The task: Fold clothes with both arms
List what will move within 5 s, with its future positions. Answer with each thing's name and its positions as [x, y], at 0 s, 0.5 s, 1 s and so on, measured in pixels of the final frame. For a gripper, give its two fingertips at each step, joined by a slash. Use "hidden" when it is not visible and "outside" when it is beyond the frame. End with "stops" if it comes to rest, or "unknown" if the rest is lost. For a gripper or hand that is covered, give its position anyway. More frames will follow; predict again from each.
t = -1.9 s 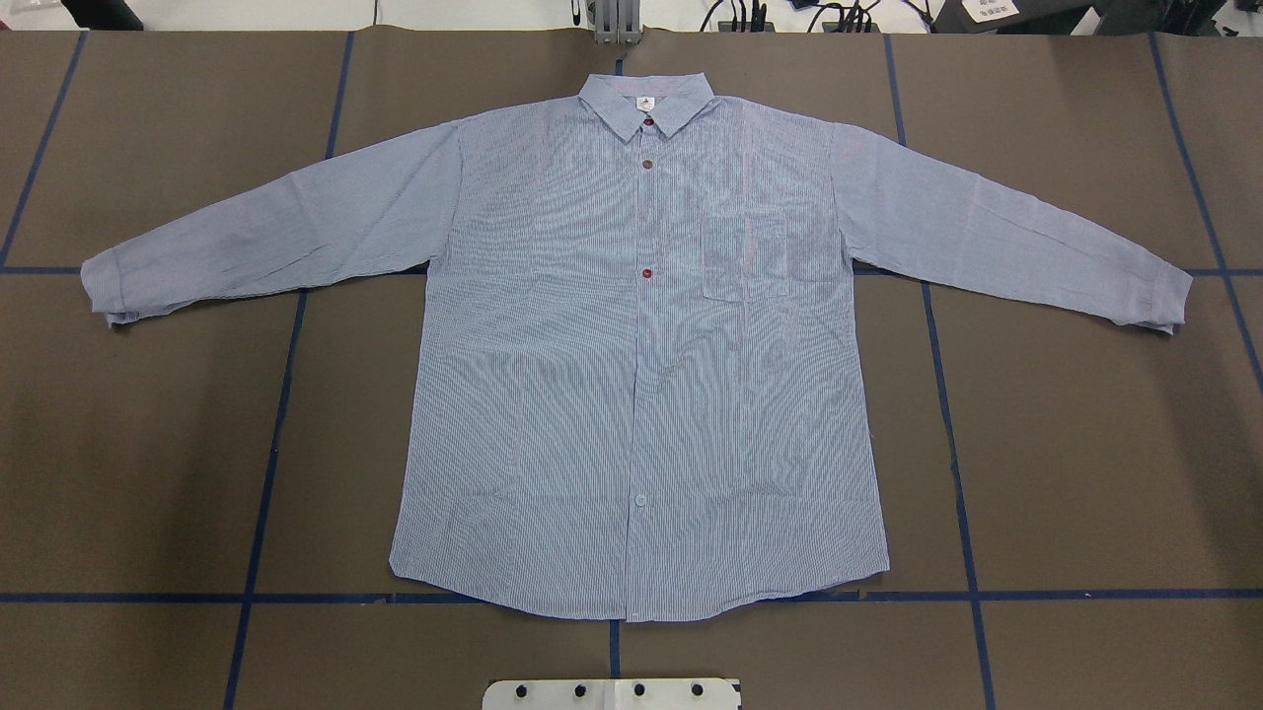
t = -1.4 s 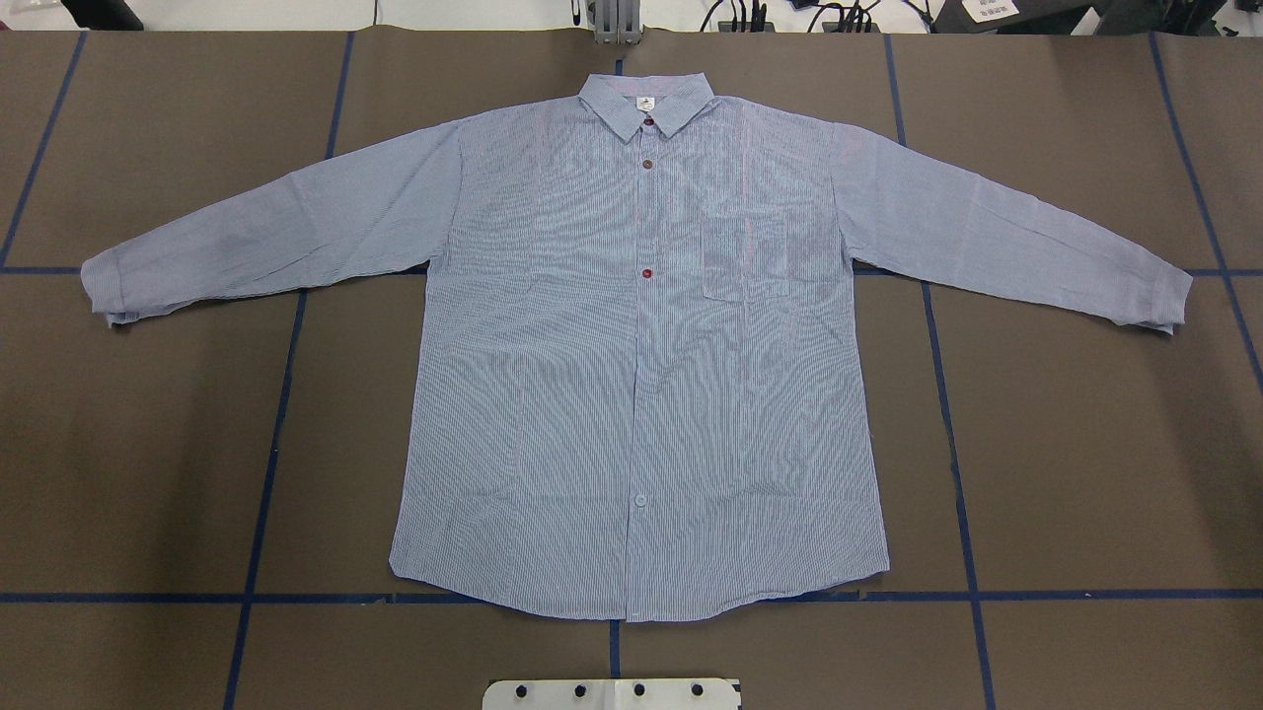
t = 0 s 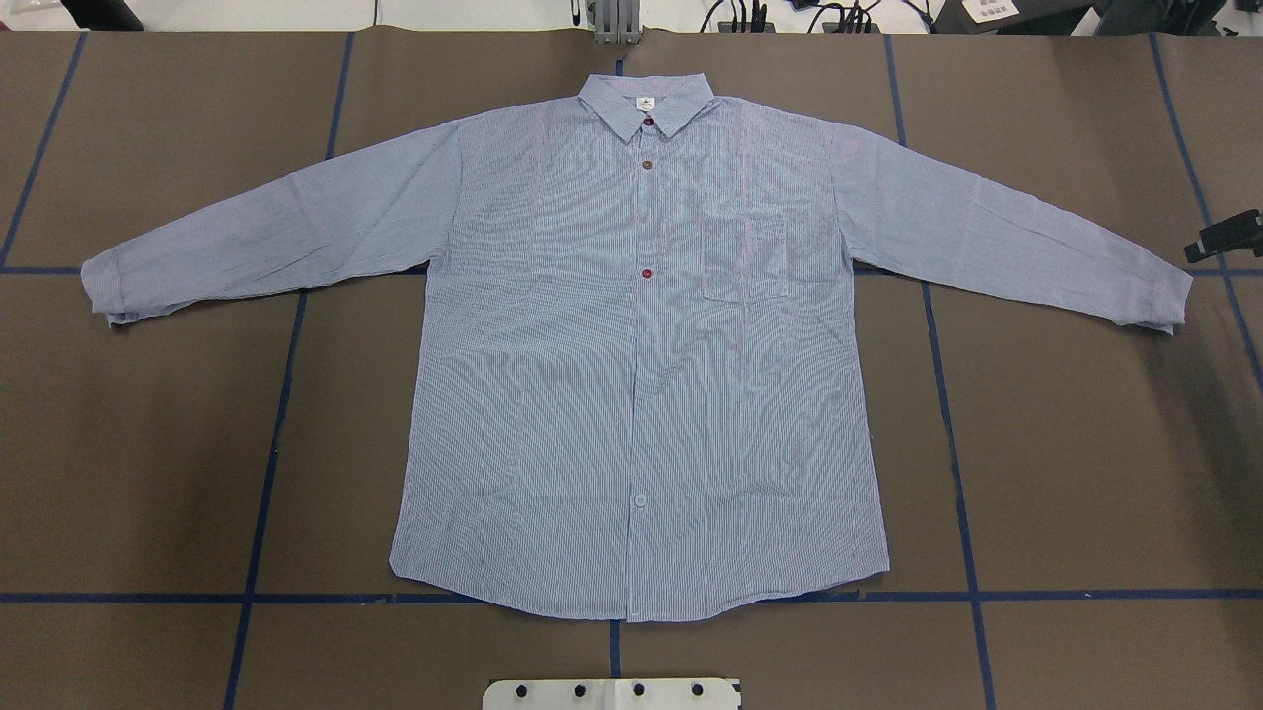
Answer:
blue striped shirt: [639, 335] [639, 335] [639, 335] [639, 335] [639, 335] [639, 335] [639, 335] [638, 334] [631, 332] [622, 331] [612, 332]
robot's right gripper: [1191, 255]/[1252, 249] [1146, 277]/[1206, 276] [1142, 303]/[1202, 305] [1150, 314]/[1207, 316] [1152, 314]/[1189, 316] [1153, 312]/[1181, 314] [1159, 310]/[1161, 310] [1137, 275]/[1138, 275] [1111, 203]/[1113, 203] [990, 96]/[992, 96] [837, 57]/[839, 56]

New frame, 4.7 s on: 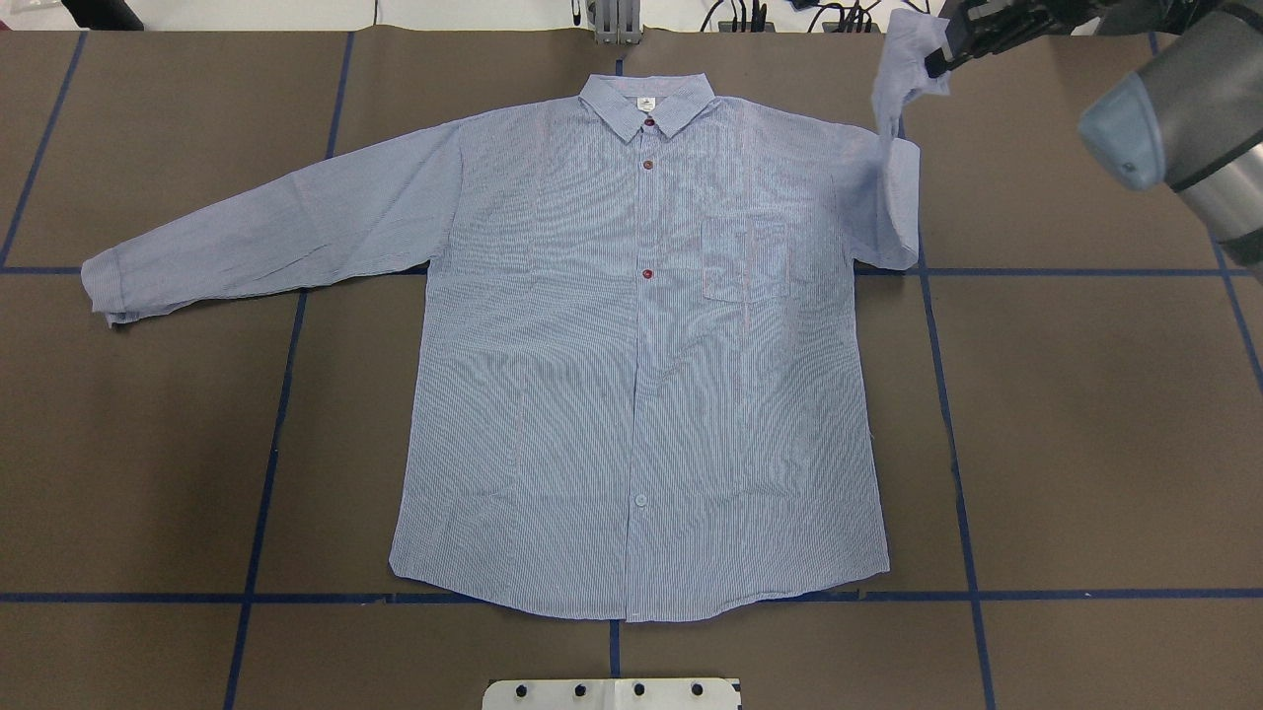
robot's right gripper: [931, 72]/[933, 72] [788, 47]/[790, 47] [710, 31]/[712, 31] [671, 64]/[673, 64] [615, 125]/[617, 124] [586, 174]/[588, 173] [548, 192]/[566, 182] [512, 202]/[568, 171] [535, 198]/[601, 189] [565, 194]/[630, 198] [568, 195]/[632, 201]

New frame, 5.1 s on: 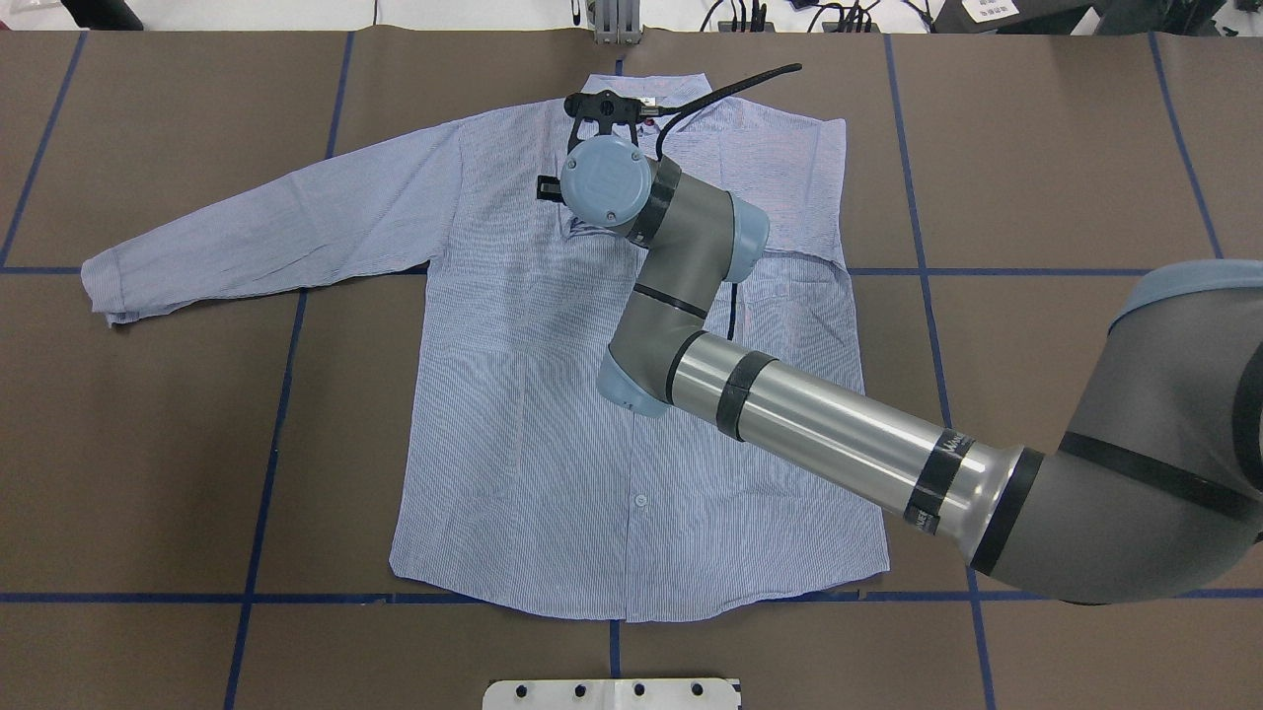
robot's left gripper: outside outside outside outside outside outside outside outside outside outside outside/[39, 209]
robot's right gripper: [565, 194]/[629, 200] [561, 196]/[624, 200] [546, 195]/[609, 199] [543, 200]/[606, 204] [549, 203]/[611, 206] [533, 194]/[596, 199] [495, 181]/[560, 186] [442, 184]/[510, 189] [401, 176]/[475, 183] [406, 175]/[490, 183] [499, 182]/[585, 188]

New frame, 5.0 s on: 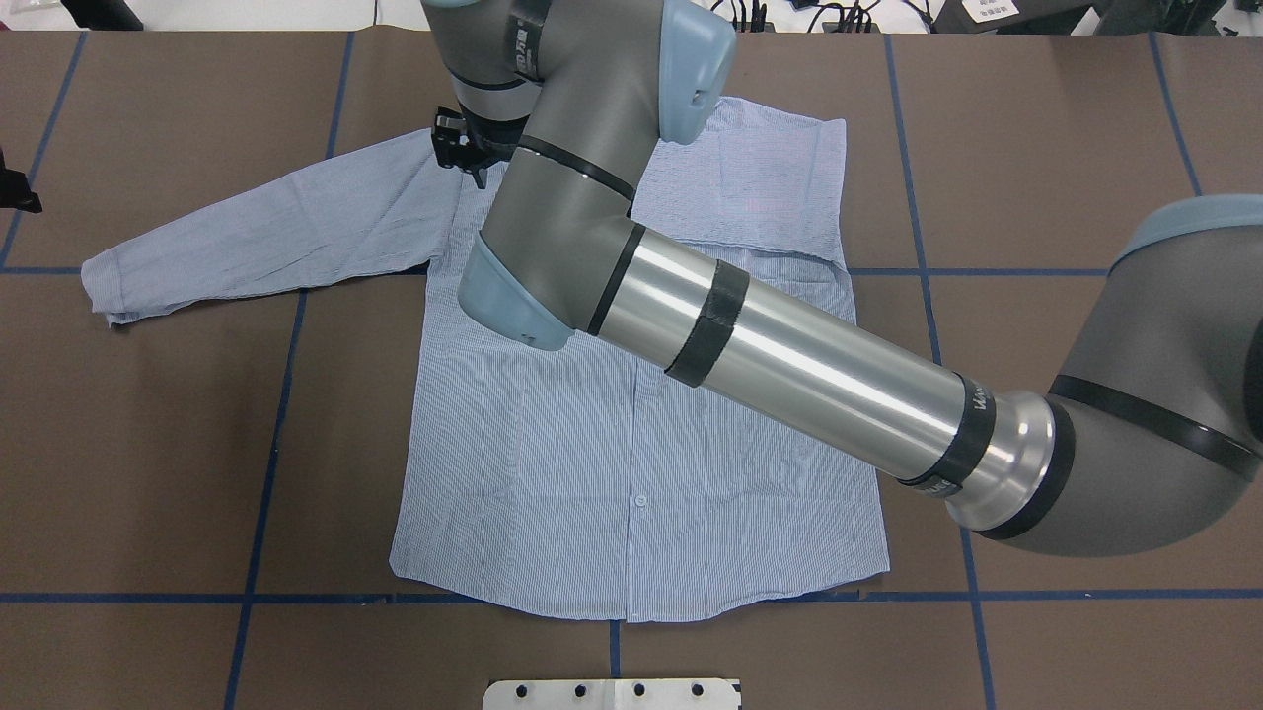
robot's left gripper: outside/[34, 206] [23, 268]/[94, 249] [50, 285]/[113, 270] [59, 300]/[120, 286] [63, 306]/[117, 294] [71, 306]/[117, 296] [78, 305]/[117, 296] [85, 307]/[121, 299] [104, 302]/[110, 300] [124, 280]/[126, 280] [118, 216]/[120, 215]
robot's right gripper: [491, 182]/[576, 189] [615, 165]/[706, 162] [692, 174]/[783, 170] [700, 177]/[791, 172] [701, 178]/[791, 173] [702, 179]/[793, 174] [705, 181]/[795, 176] [707, 181]/[797, 176] [709, 180]/[799, 174] [713, 177]/[803, 171] [759, 200]/[847, 195]

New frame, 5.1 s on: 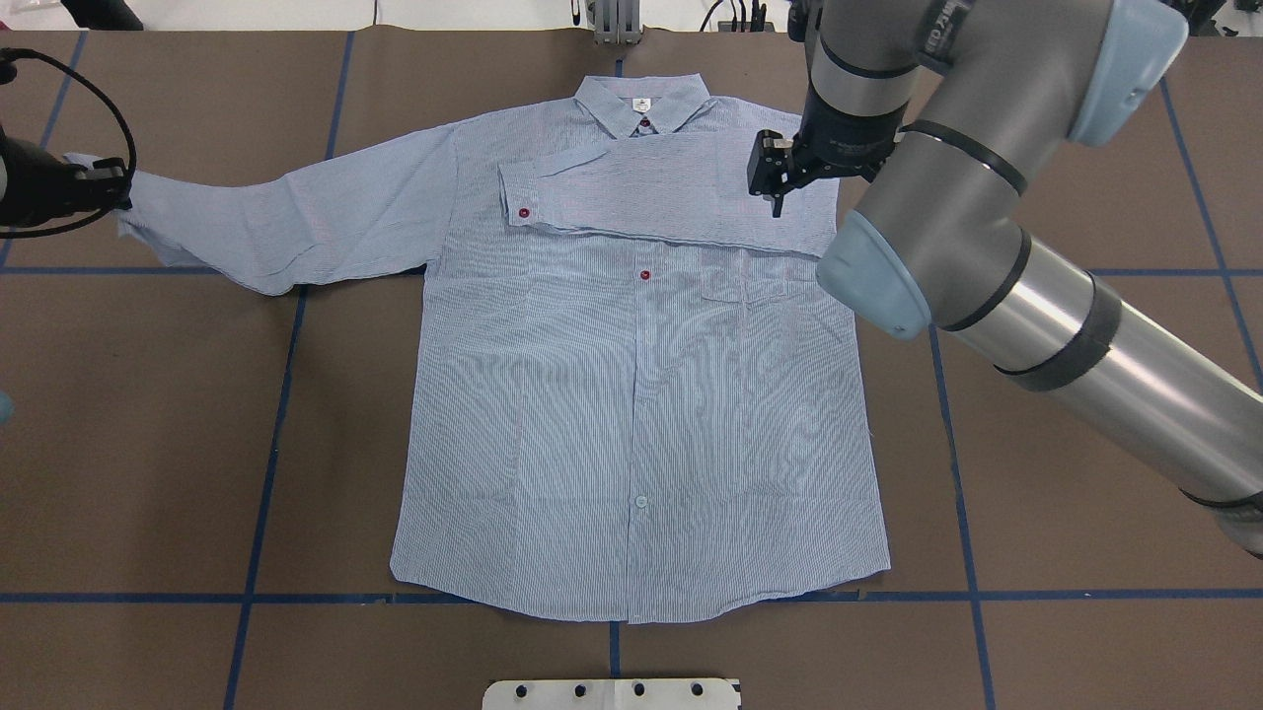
blue striped shirt: [602, 341] [611, 341] [620, 345] [629, 349] [637, 353] stops
robot's left gripper: [123, 200]/[124, 199] [217, 107]/[219, 107] [385, 84]/[387, 83] [512, 75]/[513, 74] [553, 68]/[555, 67] [588, 91]/[590, 90] [625, 169]/[627, 168] [665, 235]/[667, 234] [705, 272]/[706, 272] [738, 305]/[747, 303] [735, 335]/[802, 318]
robot's right gripper: [778, 210]/[866, 205] [894, 247]/[982, 234] [958, 277]/[1047, 262] [959, 288]/[1049, 273] stops

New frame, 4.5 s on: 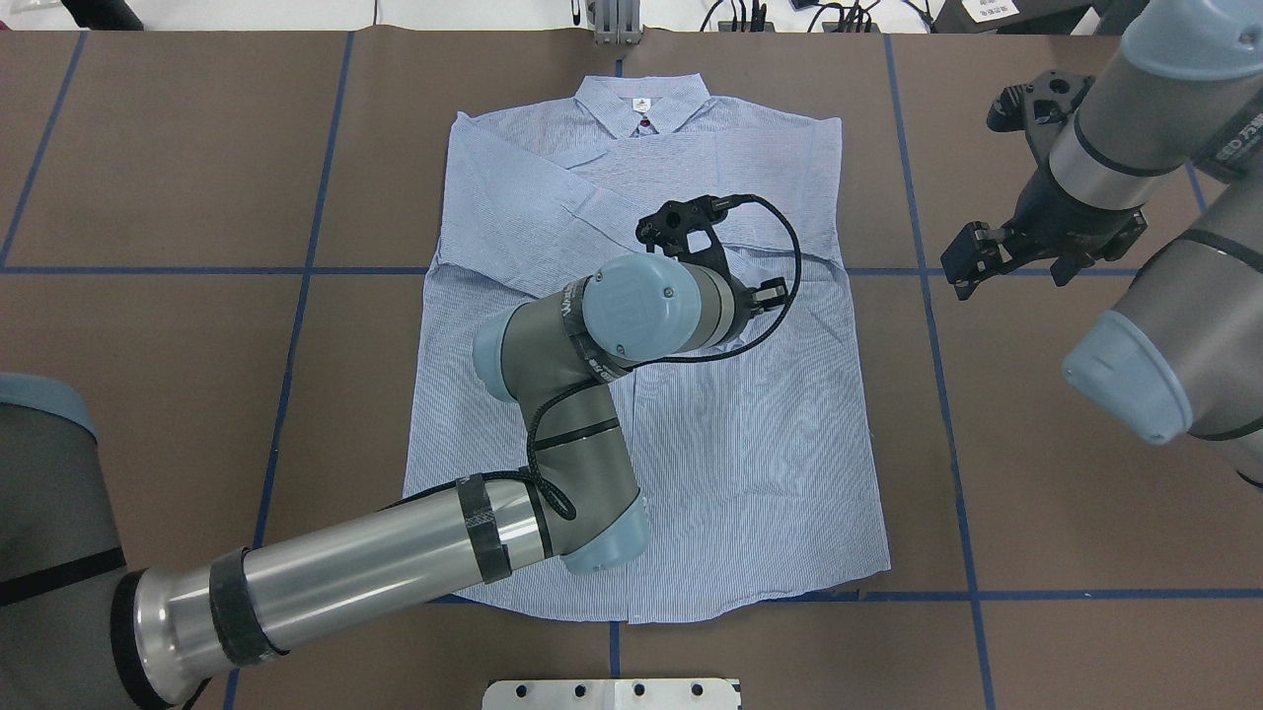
robot's left gripper: [740, 310]/[754, 306] [732, 336]/[804, 318] [688, 333]/[759, 313] [577, 290]/[652, 272] [486, 266]/[563, 251] stops
robot's right gripper: [961, 292]/[1050, 279] [961, 291]/[1050, 278] [943, 298]/[1031, 286] [867, 389]/[948, 383] [812, 494]/[892, 489] [828, 541]/[906, 539] [843, 551]/[915, 550] [851, 559]/[901, 558] [861, 562]/[886, 561] [864, 561]/[884, 561] [869, 561]/[874, 561]

